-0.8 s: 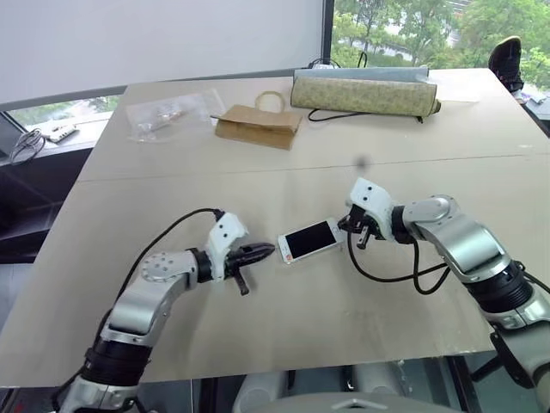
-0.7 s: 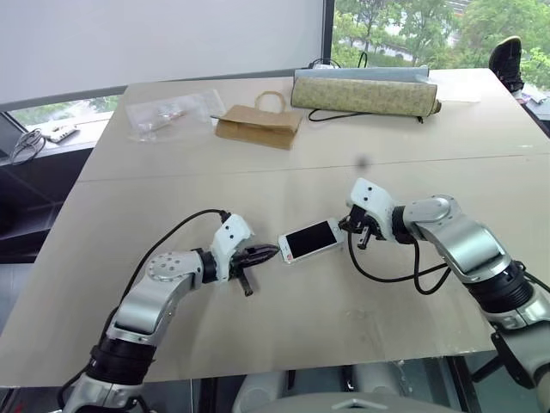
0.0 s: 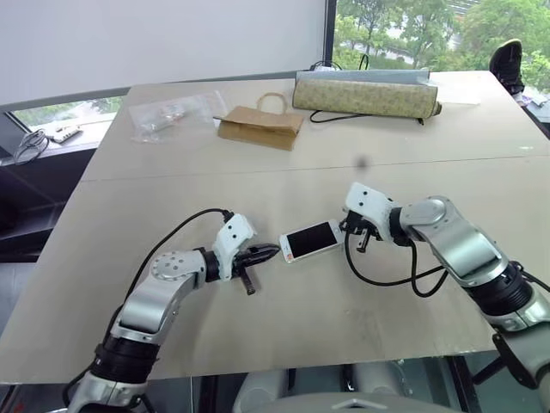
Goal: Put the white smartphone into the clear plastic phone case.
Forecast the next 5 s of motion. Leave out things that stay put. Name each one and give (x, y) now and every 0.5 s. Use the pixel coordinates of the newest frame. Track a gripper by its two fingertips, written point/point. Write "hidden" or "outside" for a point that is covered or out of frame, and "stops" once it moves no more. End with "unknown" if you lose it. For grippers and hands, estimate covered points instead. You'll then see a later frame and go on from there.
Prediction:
left gripper: (278, 246)/(280, 250) (293, 243)/(295, 246) (301, 245)/(303, 247) (299, 244)/(301, 246) (299, 249)/(301, 252) (300, 253)/(302, 255) (301, 249)/(303, 251) (301, 244)/(303, 247) (300, 247)/(302, 250) stops
right gripper: (339, 226)/(340, 224) (339, 224)/(341, 221) (336, 224)/(338, 221) (328, 228)/(330, 225) (322, 233)/(324, 230) (327, 237)/(330, 234) (334, 239)/(336, 236) (336, 240)/(338, 237) (333, 238)/(335, 235) (321, 238)/(324, 235) (321, 242)/(323, 238)

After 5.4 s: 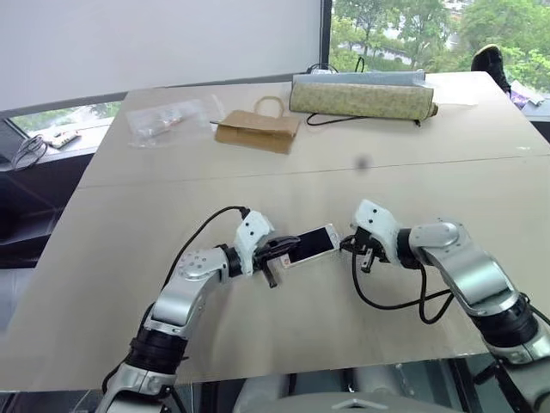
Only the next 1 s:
left gripper: (299, 237)/(301, 240) (282, 225)/(284, 228) (226, 250)/(251, 275)
right gripper: (339, 246)/(342, 243) (345, 224)/(349, 218) (399, 298)/(429, 262)

